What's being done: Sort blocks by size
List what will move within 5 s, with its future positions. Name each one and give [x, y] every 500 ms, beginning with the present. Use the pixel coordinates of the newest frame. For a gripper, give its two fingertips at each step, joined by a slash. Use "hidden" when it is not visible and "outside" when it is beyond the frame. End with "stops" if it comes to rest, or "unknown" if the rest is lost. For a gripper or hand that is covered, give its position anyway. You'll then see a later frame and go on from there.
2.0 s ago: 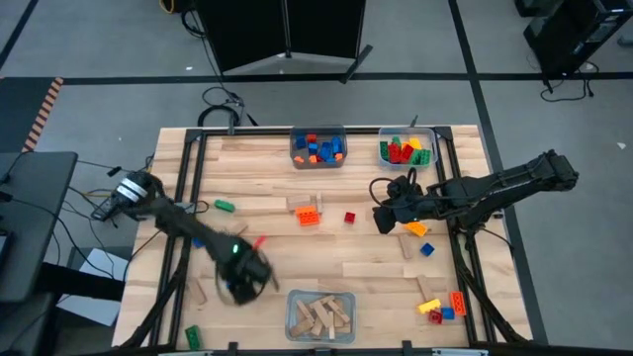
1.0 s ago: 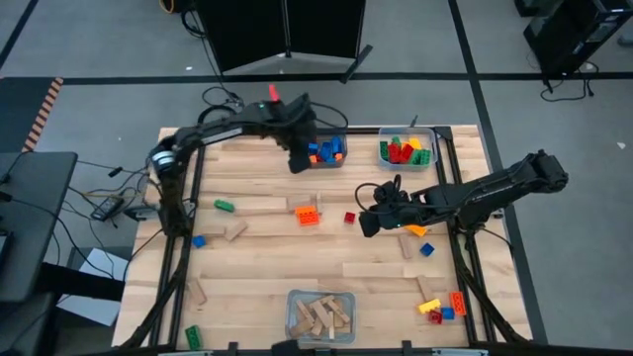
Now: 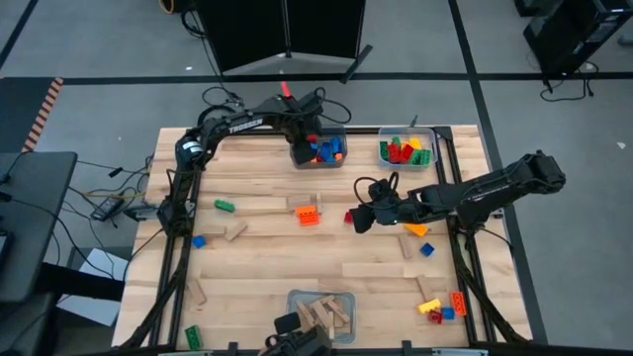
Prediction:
long orange brick: [309, 219] [309, 219] [309, 219] [309, 219] [309, 219] [309, 219] [309, 219] [309, 219] [309, 219] [317, 208] [330, 189]
robot's left gripper: [301, 141]/[304, 149] [302, 138]/[308, 150] [292, 137]/[299, 150] [286, 166]/[293, 180] [249, 188]/[262, 195] [278, 183]/[287, 194] [304, 210]/[306, 224] [305, 213]/[305, 227] [307, 215]/[307, 229] [308, 219]/[310, 227] [326, 190]/[328, 199]
robot's right gripper: [350, 211]/[358, 206] [350, 210]/[358, 205] [350, 210]/[359, 205] [351, 220]/[358, 213] [351, 224]/[358, 216] [350, 222]/[357, 214] [350, 218]/[357, 211] [349, 214]/[357, 208] [349, 214]/[357, 207] [349, 215]/[357, 208] [349, 209]/[356, 204]

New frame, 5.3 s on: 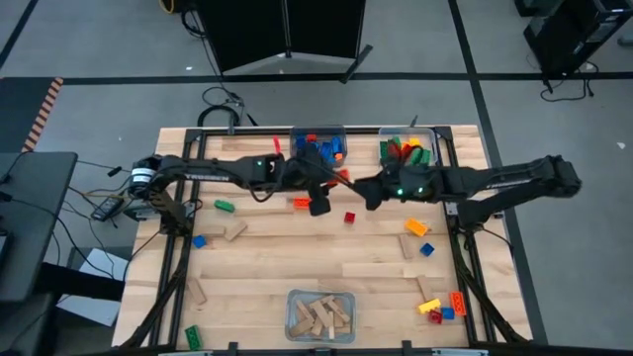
long orange brick: [338, 178] [342, 170] [343, 166] [343, 165] [348, 162] [366, 153] [379, 153] [391, 152] [395, 156] stops
robot's left gripper: [334, 173]/[336, 183] [338, 164]/[340, 175] [344, 160]/[347, 171] [344, 157]/[347, 170] [340, 149]/[346, 167] [323, 147]/[327, 163] [303, 143]/[308, 157] [300, 142]/[306, 156] [299, 144]/[305, 158] [300, 152]/[306, 166] [298, 163]/[305, 178]
robot's right gripper: [348, 186]/[354, 182] [349, 166]/[355, 163] [342, 162]/[348, 159] [343, 160]/[346, 158] [345, 159]/[348, 157] [367, 146]/[372, 146] [396, 137]/[402, 137] [389, 145]/[396, 144] [390, 138]/[401, 136] [405, 157]/[417, 154] [409, 230]/[422, 224]

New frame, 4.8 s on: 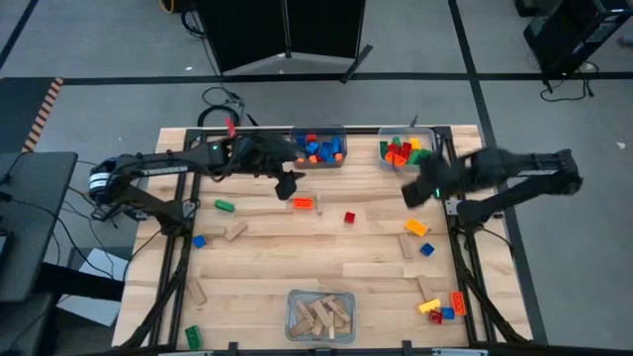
wooden block: [424, 288] [424, 288] hidden hidden hidden hidden hidden hidden [318, 315] stops
robot's left gripper: [298, 159]/[305, 174] [301, 178]/[307, 193] [307, 182]/[313, 198] [310, 198]/[312, 216] [301, 204]/[300, 223] [261, 214]/[257, 232] [244, 216]/[238, 234] stops
robot's right gripper: [410, 192]/[422, 188] [414, 258]/[430, 252] [414, 280]/[429, 275] [414, 285]/[421, 283] [402, 278]/[409, 275] [340, 288]/[347, 283] [309, 315]/[314, 309] [304, 313]/[322, 296] [316, 233]/[332, 222] [314, 195]/[326, 190] [311, 203]/[323, 200]

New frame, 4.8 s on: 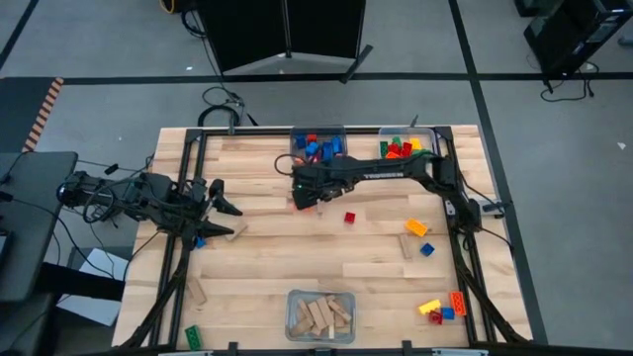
wooden block: [318, 203] hidden hidden hidden hidden hidden hidden [323, 310] stops
robot's right gripper: [312, 199]/[325, 195] [313, 207]/[325, 204] [320, 209]/[324, 207] [322, 236]/[326, 234] [302, 304]/[305, 302] [301, 314]/[304, 311] [299, 316]/[307, 309] [313, 287]/[320, 279] [339, 265]/[352, 254] [354, 277]/[370, 261] [393, 314]/[409, 295]

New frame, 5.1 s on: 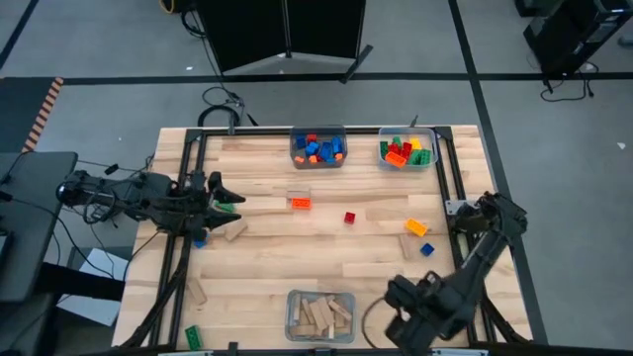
robot's left gripper: [247, 201]/[242, 217] [274, 212]/[276, 227] [293, 217]/[297, 233] [298, 217]/[302, 234] [298, 217]/[303, 233] [298, 217]/[302, 234] [298, 217]/[302, 233] [297, 213]/[302, 230] [298, 207]/[304, 221] [289, 195]/[294, 210] [249, 150]/[257, 166]
robot's right gripper: [400, 322]/[415, 301] [445, 340]/[457, 321] [440, 340]/[451, 323] [436, 331]/[444, 313] [430, 325]/[437, 309] [426, 322]/[431, 311] [418, 325]/[425, 307] [423, 318]/[426, 309] [416, 304]/[421, 296] [362, 225]/[368, 221] [319, 167]/[326, 162]

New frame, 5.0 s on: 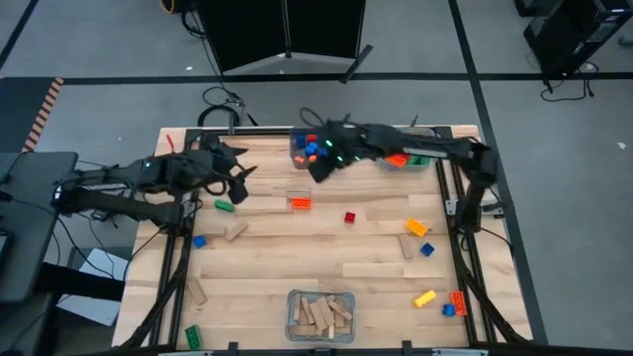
robot's left gripper: [249, 150]/[257, 166] [238, 152]/[247, 168] [239, 152]/[248, 167] [242, 152]/[250, 167] [243, 153]/[251, 169] [244, 165]/[251, 180] [234, 175]/[240, 190] [231, 191]/[234, 206] [227, 197]/[229, 211] [227, 199]/[226, 213] [227, 203]/[227, 208]
robot's right gripper: [319, 167]/[326, 162] [308, 151]/[318, 147] [309, 144]/[320, 140] [309, 158]/[318, 151] [320, 176]/[327, 165] [360, 219]/[365, 208] [375, 231]/[380, 220] [368, 233]/[371, 221] stops

